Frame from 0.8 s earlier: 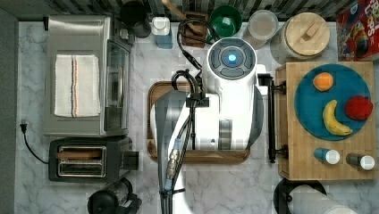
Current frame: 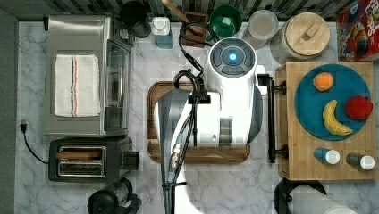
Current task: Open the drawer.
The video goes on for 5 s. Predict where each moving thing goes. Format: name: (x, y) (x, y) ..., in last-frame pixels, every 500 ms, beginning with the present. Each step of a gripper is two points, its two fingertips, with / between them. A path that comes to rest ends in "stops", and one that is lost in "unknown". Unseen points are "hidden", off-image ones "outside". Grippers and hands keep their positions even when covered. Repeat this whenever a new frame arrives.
gripper: (231, 109)/(208, 89) (232, 109)/(205, 96) (243, 120)/(215, 116) (255, 116)/(227, 117) (269, 108)/(240, 111) (287, 113)/(258, 114) (290, 112)/(263, 112) (286, 113)/(260, 114) (280, 120)/(255, 120) (278, 122)/(253, 122) (277, 121)/(252, 121)

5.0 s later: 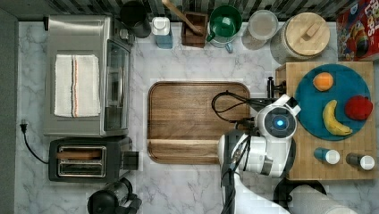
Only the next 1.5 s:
wooden drawer with black handle: (317, 121) (302, 121) (286, 121) (271, 121)
gripper: (277, 121)/(252, 121) (276, 119)/(251, 118) (257, 118)/(233, 116) (225, 117)/(201, 117)

